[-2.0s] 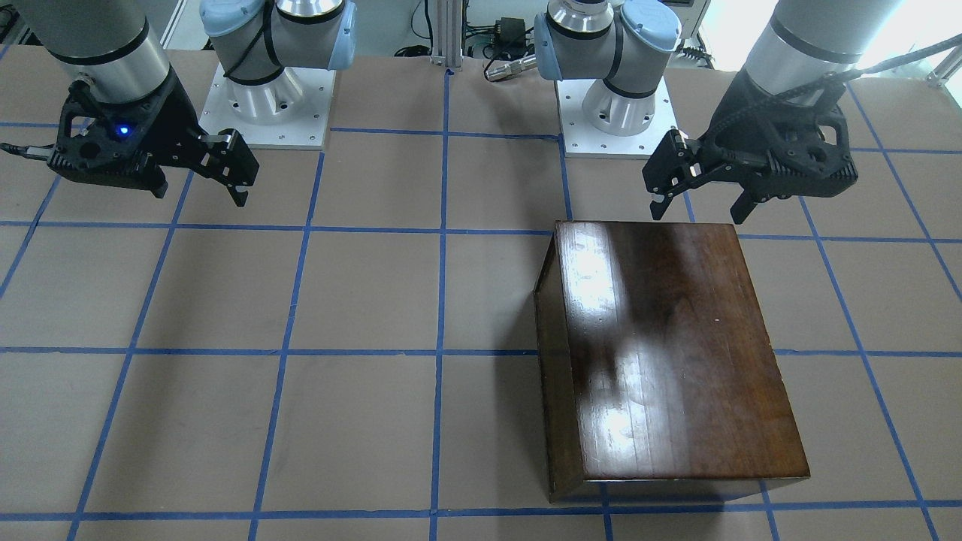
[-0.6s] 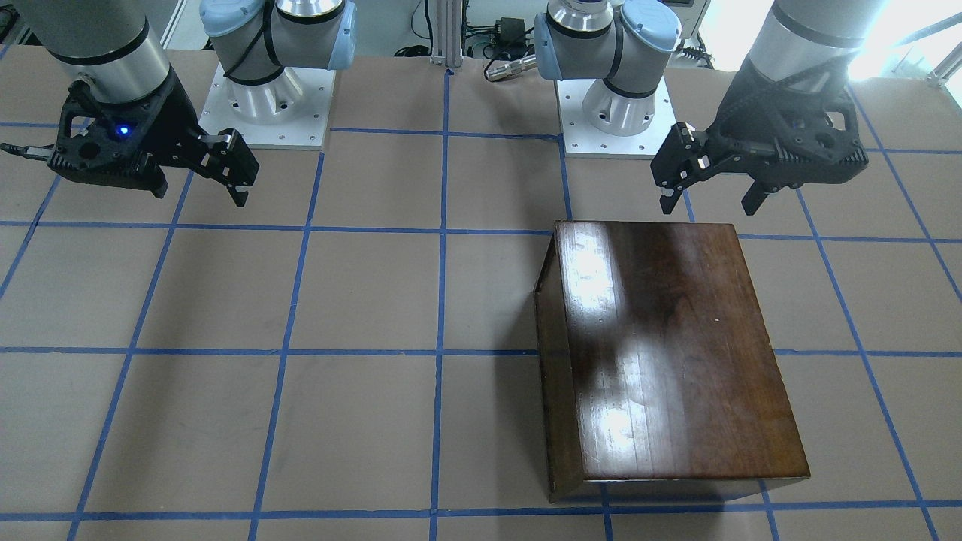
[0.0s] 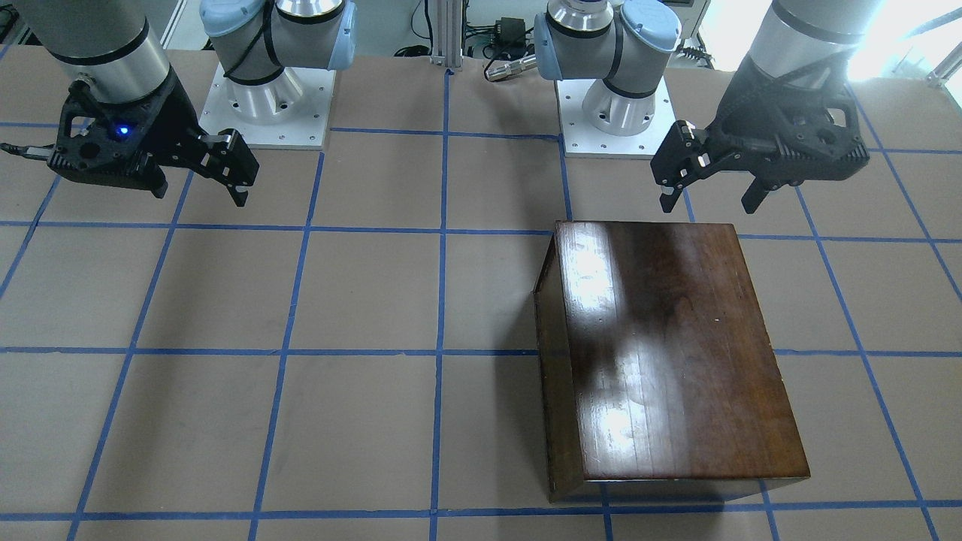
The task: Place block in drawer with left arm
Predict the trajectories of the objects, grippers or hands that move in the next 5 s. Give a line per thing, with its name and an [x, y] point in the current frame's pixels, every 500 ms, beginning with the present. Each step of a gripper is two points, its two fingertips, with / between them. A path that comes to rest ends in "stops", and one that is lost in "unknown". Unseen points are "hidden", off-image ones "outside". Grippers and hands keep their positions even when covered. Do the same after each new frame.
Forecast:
light wooden drawer with dark front: hidden hidden hidden hidden hidden hidden hidden hidden hidden [687, 355] [709, 355]
robot's left gripper: [741, 210]/[666, 209] [742, 214]/[668, 213] [764, 238]/[689, 238] [825, 291]/[755, 288] [865, 337]/[803, 330] [844, 354]/[792, 348] [815, 361]/[769, 355] [801, 366]/[757, 359] [795, 369]/[753, 363] [811, 366]/[771, 362] [833, 361]/[795, 359]

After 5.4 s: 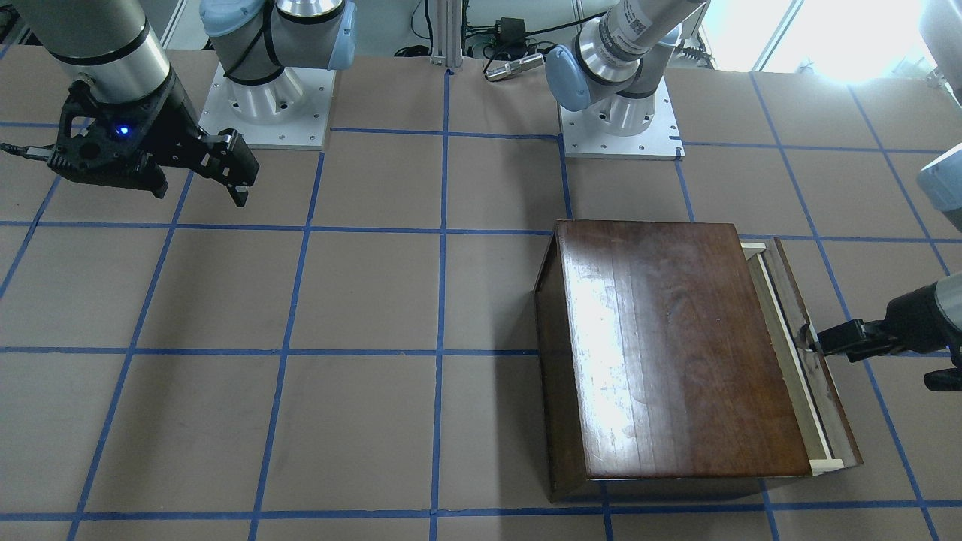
light wooden drawer with dark front: [726, 355] [733, 355] [740, 355] [746, 355] [752, 355] [758, 355] [763, 355] [768, 355] stops
robot's left gripper: [845, 357]/[806, 356] [856, 354]/[815, 353] [860, 351]/[819, 351] [868, 351]/[826, 349] [875, 352]/[831, 349] [887, 352]/[840, 348] [901, 346]/[854, 342] [906, 341]/[860, 337] [902, 342]/[857, 339] [922, 334]/[874, 331] outside/[933, 319]

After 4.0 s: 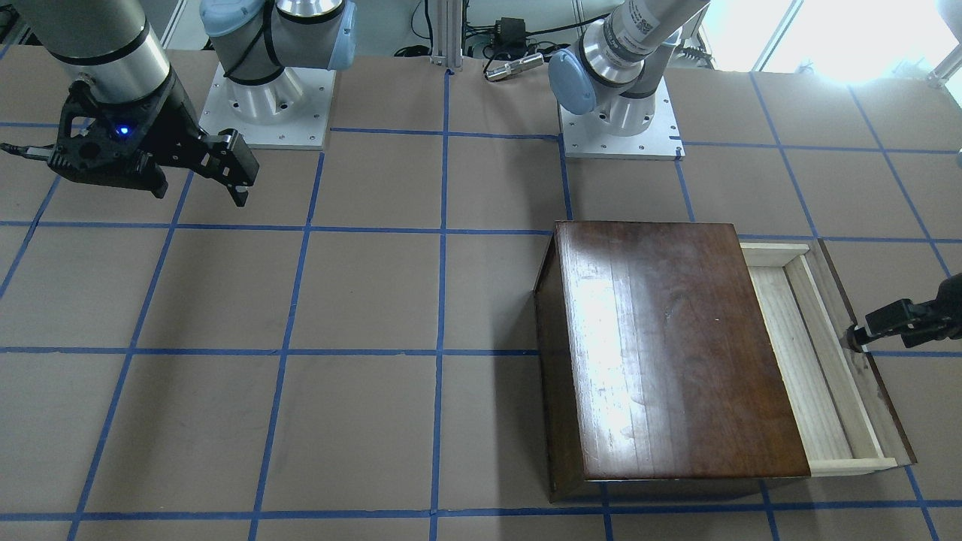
robot's left gripper: [902, 342]/[857, 339] [919, 334]/[872, 332] outside/[930, 320] outside outside outside outside outside outside outside outside

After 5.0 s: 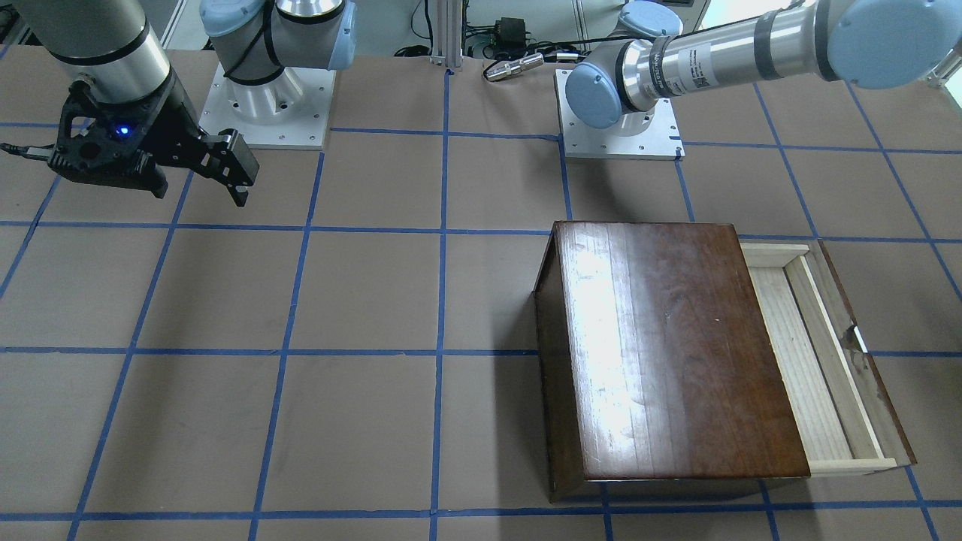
yellow block: hidden hidden hidden [954, 317] [905, 326] [848, 336] [820, 342] [812, 346] [804, 350] stops
robot's left gripper: outside outside outside outside [918, 333]/[883, 334] [860, 340]/[826, 341] [827, 349]/[796, 350] [819, 351]/[788, 352] [846, 329]/[791, 330] [866, 265]/[805, 265] [843, 208]/[774, 213]

